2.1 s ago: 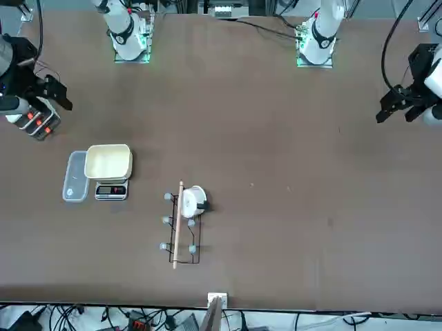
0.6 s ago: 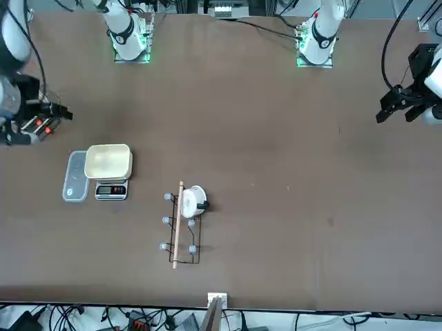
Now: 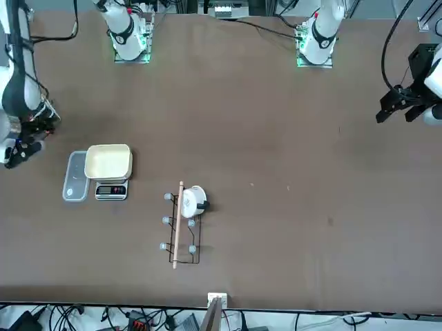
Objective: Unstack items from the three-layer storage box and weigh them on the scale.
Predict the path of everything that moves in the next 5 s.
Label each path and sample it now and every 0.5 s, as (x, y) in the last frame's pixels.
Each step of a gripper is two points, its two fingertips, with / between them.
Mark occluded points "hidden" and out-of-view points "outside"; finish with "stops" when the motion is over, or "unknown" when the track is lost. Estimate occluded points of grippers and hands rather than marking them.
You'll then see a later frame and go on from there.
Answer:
left gripper: (53, 132)/(51, 125) (35, 121)/(39, 110) (29, 119)/(37, 110) (29, 119)/(37, 111) (28, 118)/(37, 110) (29, 118)/(36, 111) (29, 118)/(35, 112) (30, 117)/(33, 113) (30, 117)/(32, 114) (30, 118)/(33, 115) (34, 122)/(37, 120)

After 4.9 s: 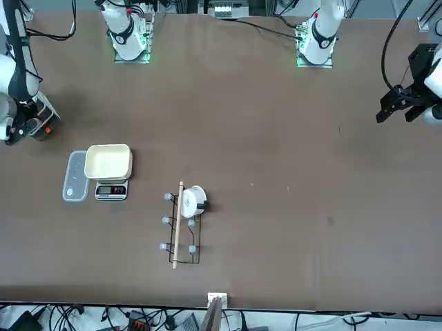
translucent top drawer with orange knob: (26, 108) hidden hidden (38, 128) stops
left gripper: (31, 119)/(34, 116) (41, 134)/(45, 131) (43, 134)/(48, 129) (44, 135)/(51, 127) (43, 133)/(51, 124) (39, 130)/(47, 121) (35, 127)/(43, 118) (36, 128)/(45, 120) (37, 129)/(45, 122) (37, 130)/(45, 123) (37, 130)/(43, 125)

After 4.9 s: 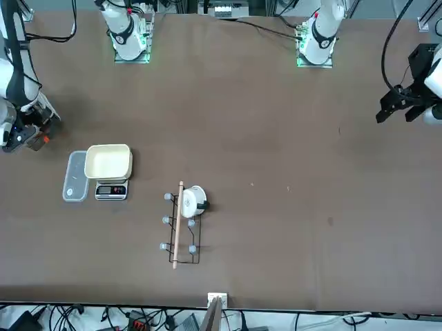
orange-brown toy chicken wing: (39, 128) (39, 128) (37, 127) (33, 129) (35, 138) (61, 146) (94, 152) (105, 158) (115, 164) stops
left gripper: (37, 130)/(43, 125) (38, 130)/(42, 126) (36, 128)/(40, 123) (33, 130)/(36, 126) (35, 139)/(38, 134) (64, 148)/(66, 143) (97, 153)/(98, 148) (104, 157)/(105, 151) (99, 157)/(99, 149) (75, 155)/(74, 148) (50, 153)/(50, 147)

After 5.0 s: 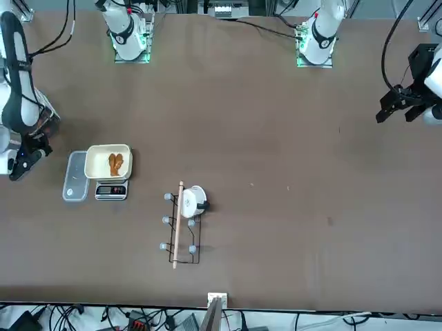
translucent top drawer with orange knob: (38, 128) (36, 124) (33, 121) (24, 106) (24, 106) (24, 106) hidden hidden hidden hidden hidden
left gripper: (50, 153)/(50, 147) (44, 143)/(45, 138) (37, 133)/(39, 130) (29, 119)/(32, 117) (28, 118)/(31, 115) (37, 132)/(39, 128) (43, 137)/(46, 130) (41, 134)/(45, 127) (39, 131)/(45, 124) (37, 128)/(45, 121) (37, 126)/(44, 120)

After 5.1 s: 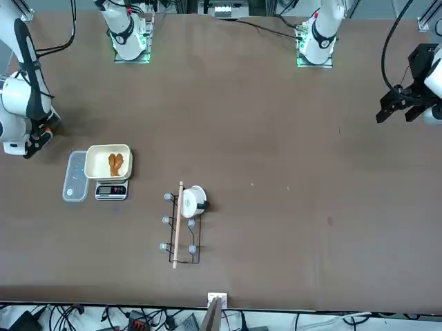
translucent middle drawer with orange knob: (32, 114) (32, 114) (32, 114) (32, 114) (38, 121) (43, 129) (46, 133) stops
left gripper: (37, 126)/(43, 120) (38, 124)/(41, 121) (38, 124)/(41, 121) (38, 124)/(41, 121) (43, 132)/(47, 129) (48, 140)/(52, 137) (51, 144)/(55, 141) (52, 147)/(57, 142) (54, 149)/(62, 141) (51, 144)/(58, 136) (41, 133)/(46, 126)

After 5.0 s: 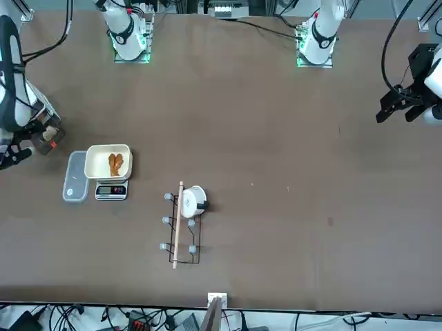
small beige food piece: (49, 134) (49, 134) (49, 134) (49, 134) (49, 134) (49, 134) (46, 127) (44, 126) (42, 133) (54, 141) (79, 148)
left gripper: (41, 133)/(46, 126) (46, 132)/(53, 125) (48, 135)/(57, 128) (49, 136)/(56, 129) (49, 136)/(55, 130) (49, 135)/(55, 130) (46, 130)/(50, 124) (43, 130)/(47, 124) (42, 138)/(44, 132) (56, 149)/(55, 142) (81, 157)/(79, 150)

